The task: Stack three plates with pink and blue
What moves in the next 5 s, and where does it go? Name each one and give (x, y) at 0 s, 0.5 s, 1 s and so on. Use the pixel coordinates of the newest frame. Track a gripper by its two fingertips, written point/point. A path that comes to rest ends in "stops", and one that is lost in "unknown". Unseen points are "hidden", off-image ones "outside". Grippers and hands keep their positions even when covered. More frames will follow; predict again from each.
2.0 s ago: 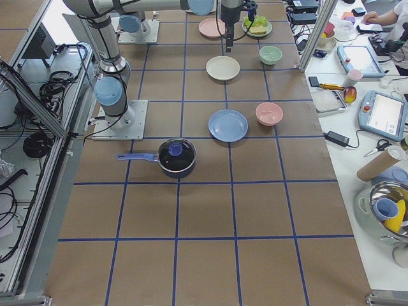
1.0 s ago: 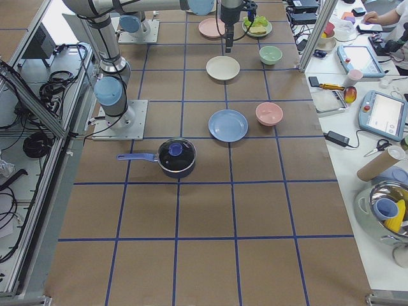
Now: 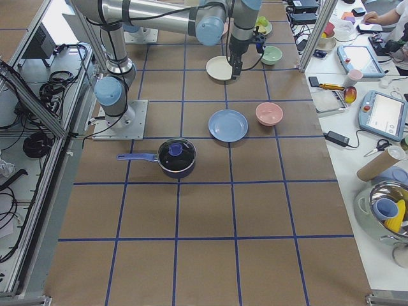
blue plate: (228, 126) (228, 126) (228, 126) (228, 126) (228, 126) (228, 125) (229, 123) (230, 121) (231, 115) (231, 105) (231, 103)
pink plate: (213, 27) (213, 27) (213, 27) (214, 27) (217, 26) (220, 27) (225, 35) (229, 42) (229, 51) (223, 59) (221, 63)
right gripper: (233, 80)/(234, 76) (240, 110)/(239, 107) (244, 131)/(241, 128) (245, 145)/(242, 142) (243, 148)/(239, 142) (241, 148)/(238, 141) (240, 143)/(238, 138) (239, 139)/(237, 135) (240, 132)/(238, 129) (241, 121)/(239, 119) (241, 119)/(239, 116)
left gripper: outside (209, 37)/(209, 34) (210, 37)/(210, 34) (212, 36)/(212, 33) (213, 34)/(213, 32) (216, 35)/(216, 33) (219, 43)/(219, 40) (223, 51)/(222, 48) (223, 59)/(223, 56) (221, 68)/(221, 65) (220, 72)/(220, 69)

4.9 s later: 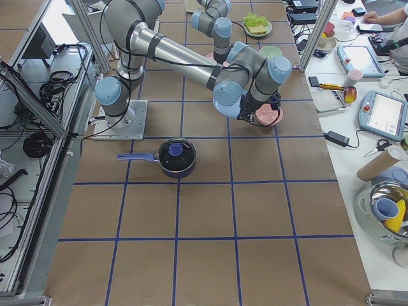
blue plate: (231, 103) (232, 102) (232, 100) (232, 99) (231, 99) (229, 89) (229, 78) (229, 65) (223, 64) stops
right gripper: (241, 119)/(239, 117) (241, 118)/(239, 115) (241, 116)/(239, 114) (241, 115)/(239, 113) (240, 114)/(238, 112) (237, 105)/(235, 102) (234, 92)/(233, 89) (231, 76)/(230, 73) (226, 74)/(225, 71) (227, 66)/(226, 63) (231, 55)/(231, 53)
left gripper: (220, 71)/(220, 69) (221, 74)/(221, 71) (222, 77)/(222, 74) (224, 76)/(224, 73) (226, 67)/(226, 64) (237, 39)/(237, 36) (242, 25)/(242, 22) outside outside outside outside

